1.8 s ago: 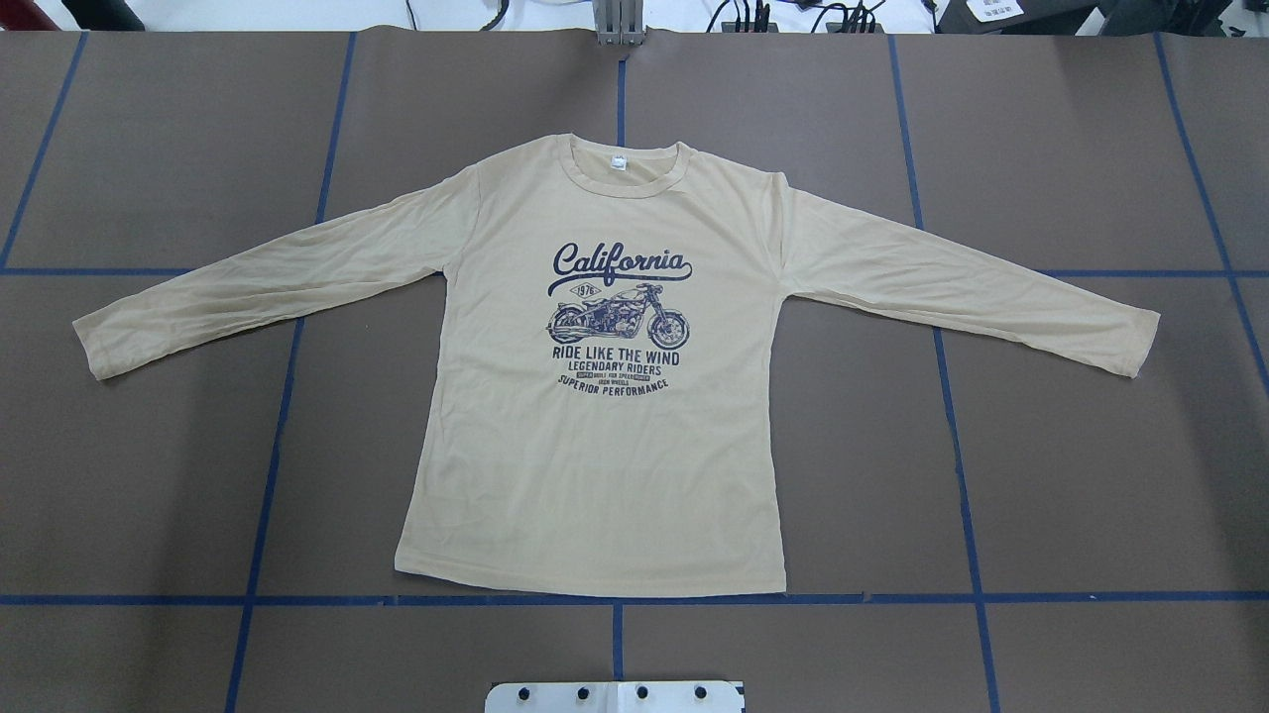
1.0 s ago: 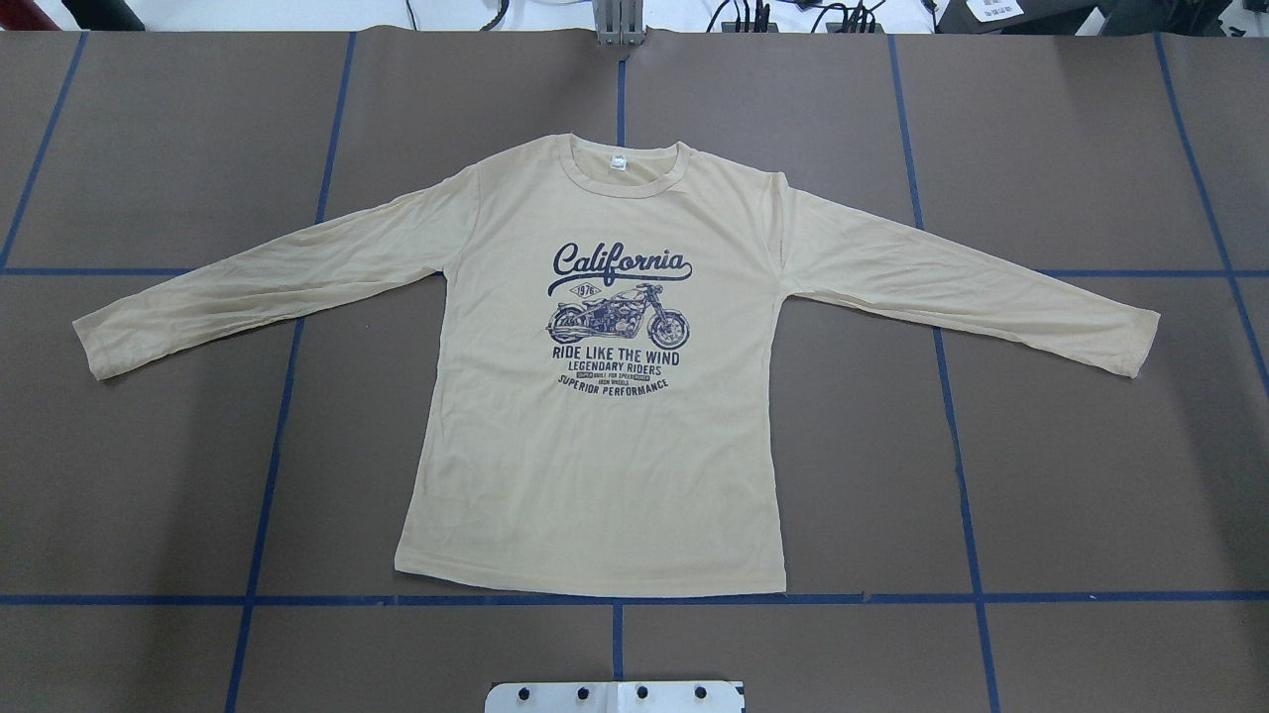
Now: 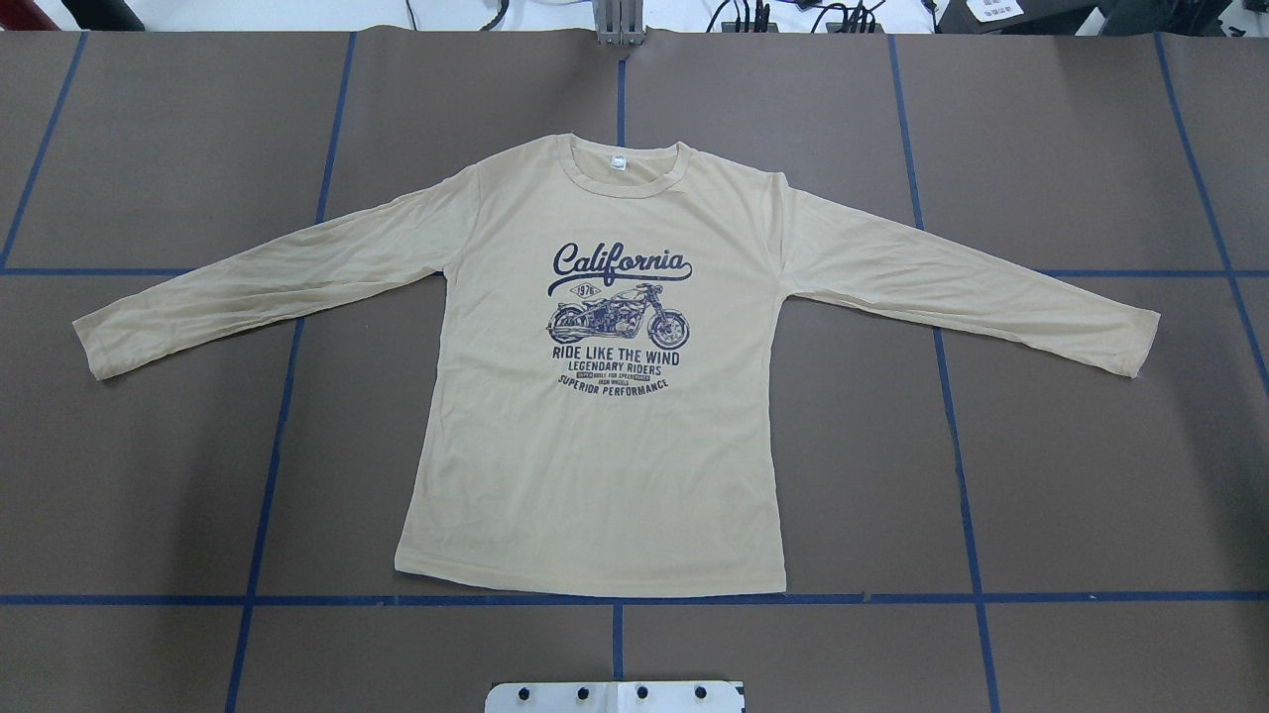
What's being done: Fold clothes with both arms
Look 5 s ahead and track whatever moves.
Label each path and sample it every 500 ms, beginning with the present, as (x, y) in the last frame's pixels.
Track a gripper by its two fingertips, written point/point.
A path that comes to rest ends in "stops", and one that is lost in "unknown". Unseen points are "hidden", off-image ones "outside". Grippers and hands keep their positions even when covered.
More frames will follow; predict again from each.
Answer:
cream long-sleeve shirt: (607, 356) (607, 356) (607, 356) (607, 356) (607, 356) (607, 356) (607, 356) (606, 356) (600, 356) (585, 355) (568, 359)
robot's right gripper: outside (1240, 292)/outside (1167, 324)/(1227, 313) (1136, 328)/(1192, 317) (1113, 317)/(1162, 307) (1116, 319)/(1159, 310) (1122, 324)/(1157, 317) (1131, 314)/(1131, 314) (1078, 264)/(1079, 264) (896, 190)/(897, 190) (697, 172)/(698, 172)

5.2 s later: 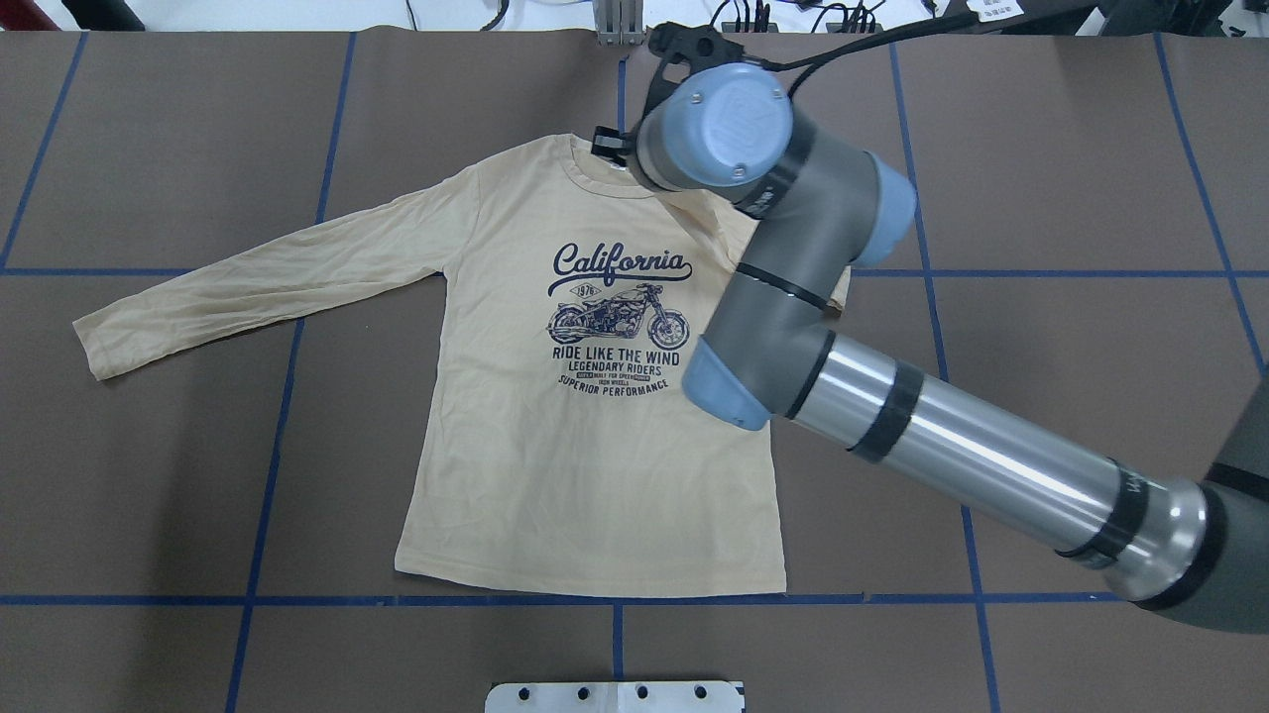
robot's left gripper: outside outside outside outside outside outside outside outside/(33, 270) (43, 276)/(86, 285) (65, 296)/(105, 305) (61, 310)/(99, 320)
robot's right gripper: (629, 162)/(629, 162) (505, 140)/(506, 140) (461, 177)/(464, 178) (435, 182)/(481, 196) (453, 143)/(532, 160) (653, 125)/(739, 128) (913, 145)/(1001, 132) (1090, 189)/(1178, 169) (1123, 201)/(1210, 179) stops

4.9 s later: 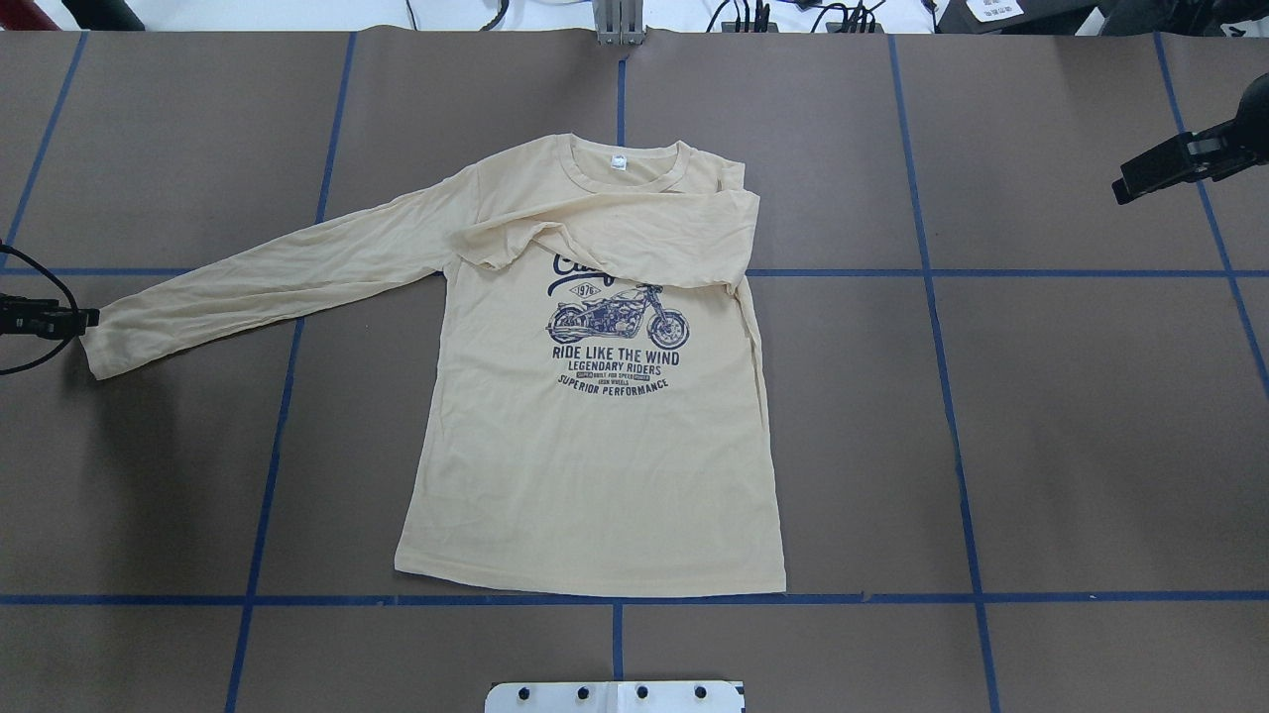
cream long-sleeve shirt: (547, 366) (547, 366) (547, 366) (547, 366) (549, 366) (557, 365) (569, 366) (579, 368) (587, 371) stops
robot's left gripper: (61, 309)/(100, 318) (70, 319)/(102, 327) (77, 324)/(105, 331) (87, 328)/(95, 330) (106, 326)/(106, 326) (167, 258)/(167, 258) (309, 180)/(310, 180) (493, 154)/(493, 154) (614, 124)/(614, 124) (688, 162)/(688, 161) (737, 189)/(738, 189)

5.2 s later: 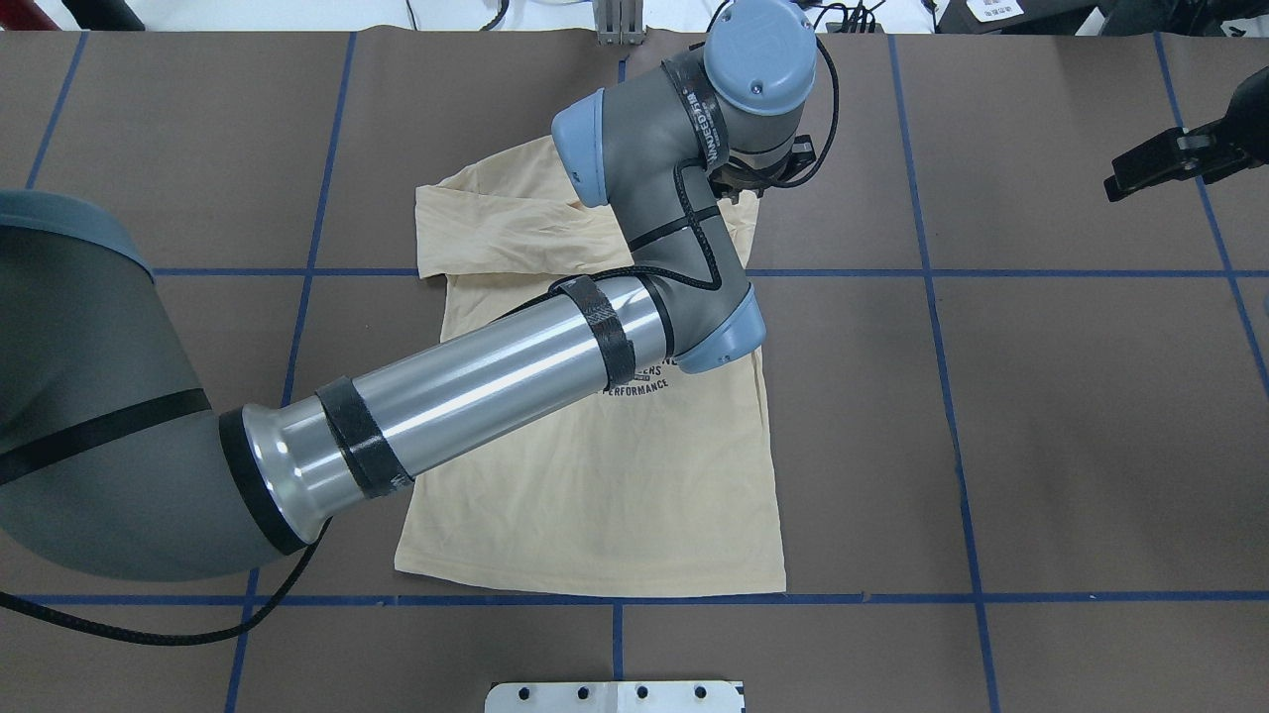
robot's left gripper: (740, 194)/(755, 190) (713, 196)/(787, 184) (587, 235)/(664, 240) (436, 287)/(513, 303) (342, 348)/(414, 364) (354, 463)/(421, 473) (388, 532)/(437, 538) (389, 554)/(431, 559) (402, 564)/(425, 566) (412, 564)/(414, 564) (415, 563)/(417, 563)
robot's right gripper: (1112, 192)/(1200, 175) (1086, 189)/(1172, 178) (977, 206)/(1061, 211) (859, 305)/(945, 317) (805, 437)/(890, 445) (796, 473)/(881, 479) (793, 474)/(878, 480) (791, 477)/(876, 482) (791, 478)/(875, 483) (785, 489)/(870, 496) (768, 555)/(848, 561)

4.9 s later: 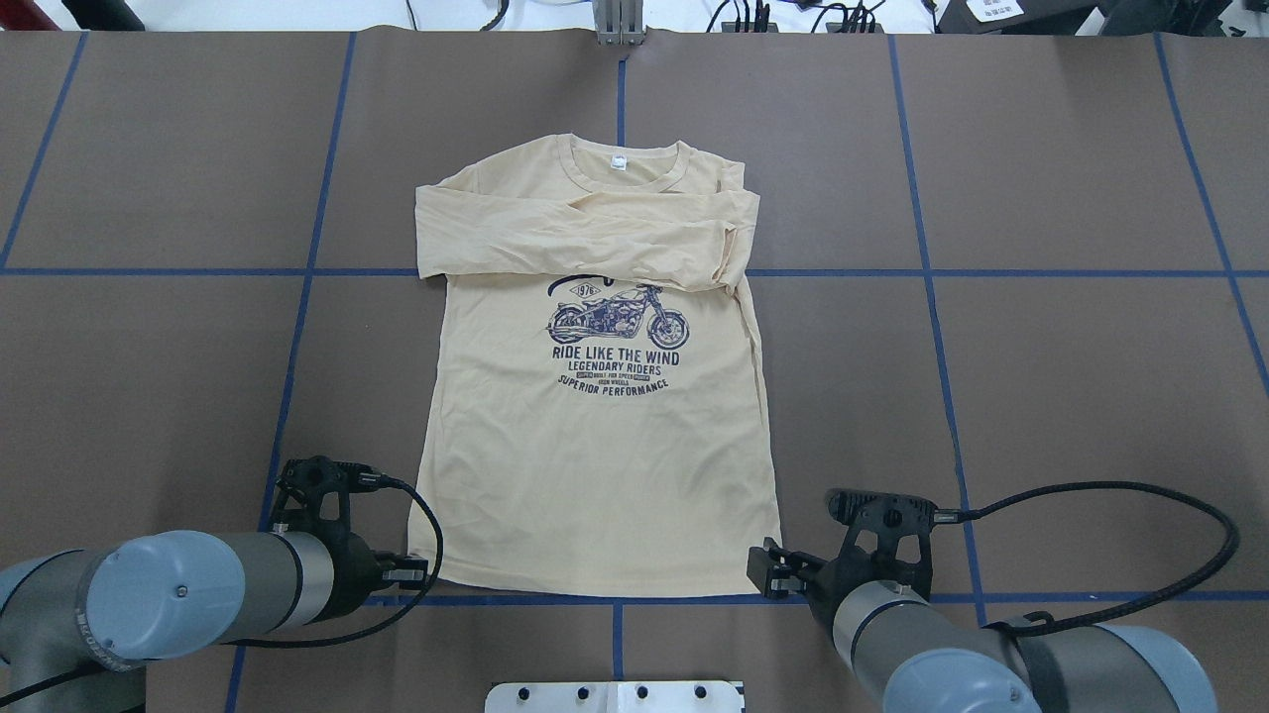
cream long-sleeve shirt: (593, 374) (593, 374) (593, 374) (593, 374) (593, 374) (593, 374) (587, 392) (599, 462) (605, 495) (605, 437) (607, 384)
robot's left gripper: (414, 563)/(416, 563) (415, 562)/(417, 562) (415, 562)/(417, 562) (416, 562)/(418, 562) (417, 562)/(419, 562) (418, 560)/(420, 560) (404, 583)/(406, 583) (394, 613)/(396, 613) (396, 628)/(398, 628) (432, 487)/(434, 487) (426, 371)/(428, 371)
robot's right gripper: (769, 545)/(850, 552) (771, 577)/(837, 580) (753, 580)/(795, 582) (756, 574)/(794, 576) (772, 573)/(773, 573) (772, 561)/(772, 561) (786, 510)/(786, 510) (850, 590)/(850, 591) (859, 604)/(860, 604) (817, 446)/(818, 446) (811, 312)/(812, 312)

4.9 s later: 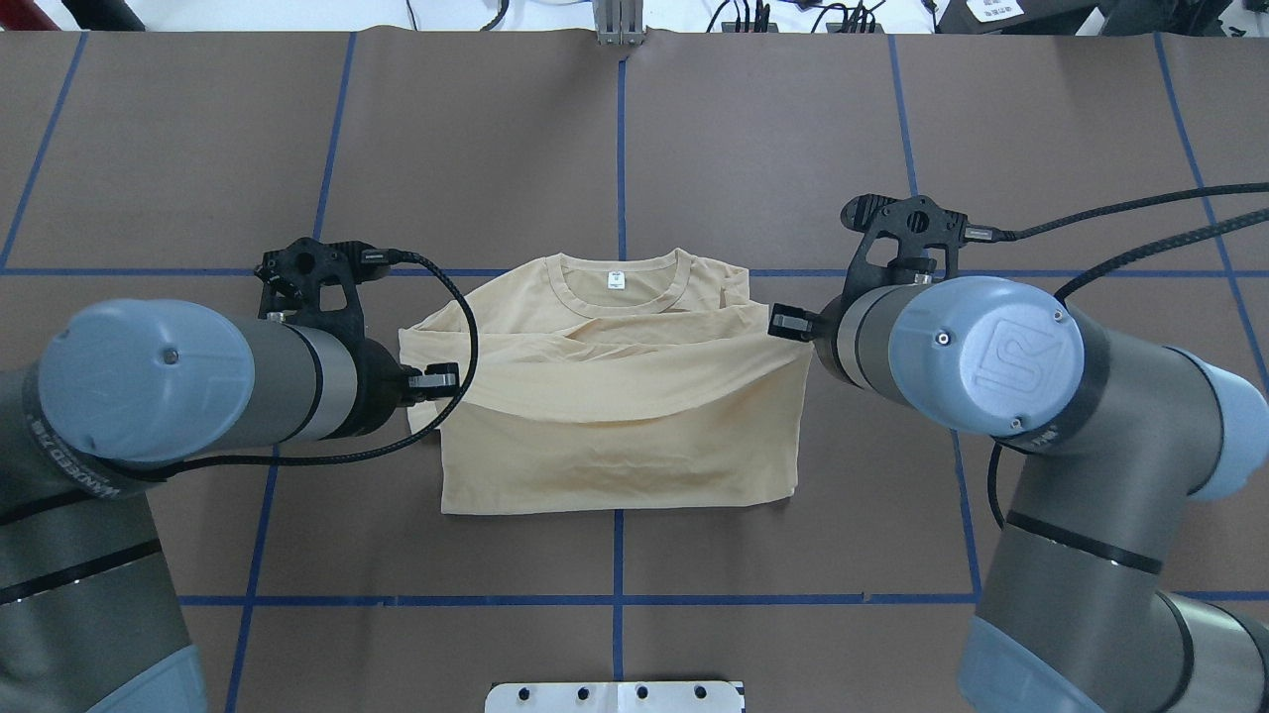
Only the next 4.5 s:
robot's left gripper: (431, 386)/(433, 386) (404, 319)/(406, 319) (419, 299)/(420, 299) (426, 295)/(427, 295) (423, 287)/(449, 286) (379, 292)/(453, 299) (400, 394)/(470, 399) (435, 465)/(491, 465) (446, 473)/(483, 472) (461, 470)/(462, 470)
robot's right gripper: (815, 327)/(815, 327) (781, 259)/(781, 259) (746, 231)/(747, 231) (741, 236)/(741, 236) (734, 225)/(758, 230) (746, 211)/(819, 220) (759, 215)/(836, 223) stops

